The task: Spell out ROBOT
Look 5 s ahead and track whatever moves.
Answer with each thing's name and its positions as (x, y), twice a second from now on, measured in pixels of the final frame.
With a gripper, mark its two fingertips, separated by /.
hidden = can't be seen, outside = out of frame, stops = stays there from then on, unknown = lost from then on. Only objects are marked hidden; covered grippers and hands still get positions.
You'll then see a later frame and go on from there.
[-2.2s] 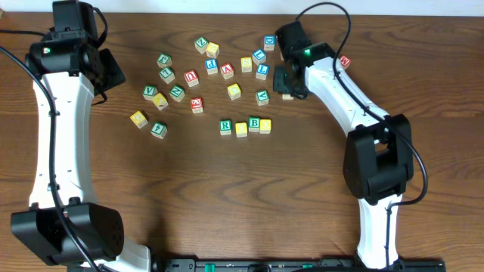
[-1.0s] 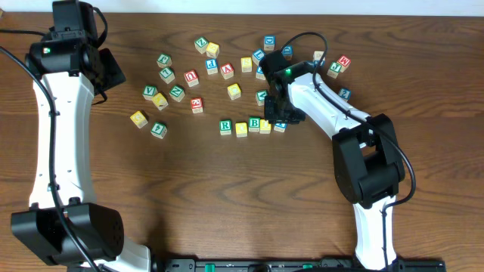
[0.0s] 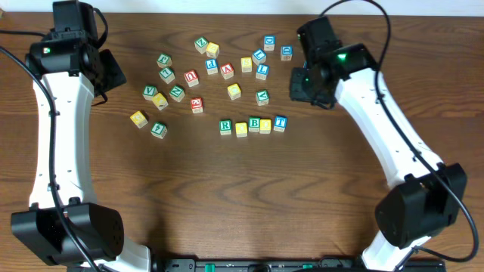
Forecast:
robot's left gripper: (90, 88)/(112, 78) (119, 97)/(138, 90) (146, 104)/(158, 101) (152, 111)/(162, 108) (152, 108)/(162, 104) (155, 106)/(166, 103) (161, 105)/(171, 102) stops
robot's right gripper: (297, 92)/(311, 94) (299, 110)/(311, 112) (296, 121)/(306, 123) (294, 113)/(298, 114) (290, 114)/(294, 114) (287, 114)/(291, 114) (287, 113)/(290, 114) (282, 112)/(286, 113) (281, 113)/(285, 113) (277, 114)/(280, 114) (273, 107)/(278, 107)

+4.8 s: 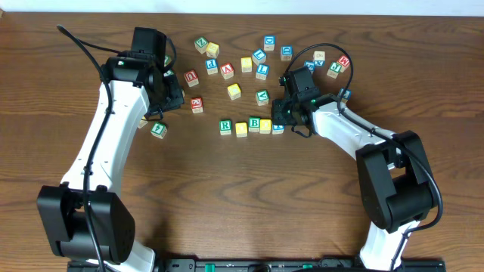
robot's right gripper: (276, 113)/(279, 113) (263, 99)/(267, 99) (253, 106)/(253, 106) (252, 112)/(252, 112) (253, 115)/(253, 115) (253, 115)/(253, 115) (241, 107)/(242, 107) (229, 125)/(229, 125) (233, 129)/(233, 129) (231, 131)/(232, 131) (233, 136)/(234, 136)

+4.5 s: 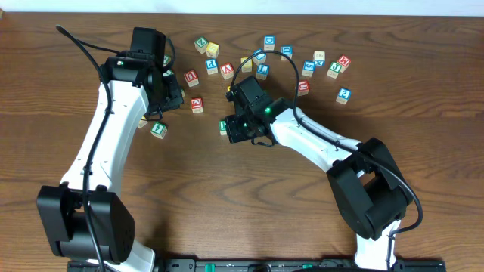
robot's left gripper: (160, 104)/(171, 101) (160, 104)/(171, 102) (160, 104)/(171, 102) (160, 104)/(171, 102) (166, 111)/(176, 108) (181, 119)/(191, 116) (183, 120)/(193, 118) (186, 123)/(196, 121) (196, 123)/(203, 122) (205, 122)/(206, 122) (214, 122)/(215, 122)
robot's right gripper: (231, 131)/(232, 131) (234, 136)/(235, 136) (233, 132)/(234, 132) (234, 132)/(234, 132) (262, 117)/(262, 117) (296, 120)/(297, 121) (295, 128)/(296, 128) stops

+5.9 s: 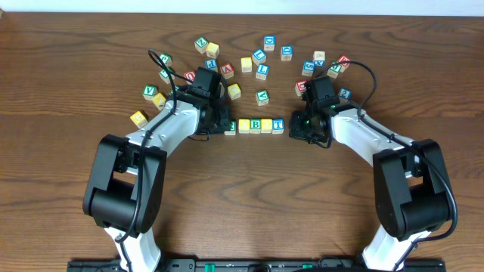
robot's left gripper: (221, 125)/(223, 125) (219, 131)/(221, 131) (224, 134)/(225, 134) (225, 131)/(226, 131) (226, 129)/(227, 129) (225, 129)/(226, 128) (225, 128)/(226, 128) (225, 125)/(226, 125) (224, 125)/(226, 125) (221, 125)/(222, 125) (194, 119)/(196, 119)
robot's right gripper: (294, 131)/(296, 131) (293, 131)/(296, 131) (293, 131)/(296, 131) (293, 131)/(296, 131) (293, 131)/(296, 131) (292, 126)/(295, 127) (284, 125)/(288, 126) (284, 125)/(288, 125) (284, 123)/(288, 123) (288, 125)/(292, 125) (303, 116)/(308, 117)

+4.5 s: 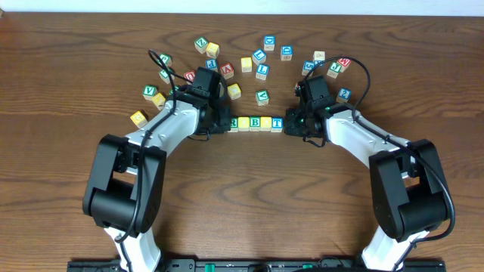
robot's left gripper: (221, 125)/(222, 125) (194, 119)/(196, 119) (169, 98)/(170, 98) (159, 100)/(161, 99) (146, 89)/(148, 89) (127, 93)/(135, 90) (114, 96)/(147, 87) (110, 98)/(152, 85) stops
robot's right gripper: (288, 125)/(292, 125) (303, 116)/(308, 117) (307, 108)/(314, 109) (297, 116)/(304, 116) (296, 102)/(304, 102) (295, 100)/(306, 100) (305, 101)/(324, 102) (314, 100)/(340, 102) (313, 98)/(352, 100) (320, 99)/(361, 100) (322, 81)/(364, 80)

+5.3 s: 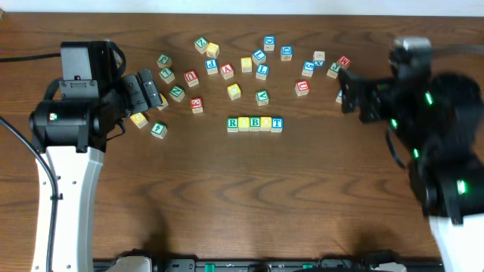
robot's left gripper: (110, 98)/(152, 85) (110, 98)/(152, 85) (110, 98)/(152, 85) (110, 98)/(152, 85) (110, 98)/(152, 85) (110, 98)/(152, 85) (95, 86)/(141, 75) (92, 127)/(134, 116) (102, 156)/(143, 148) (109, 158)/(150, 153) (109, 158)/(150, 153)
robot's right gripper: (343, 73)/(391, 66) (357, 129)/(403, 123) (346, 151)/(388, 147) (343, 156)/(383, 151) stops

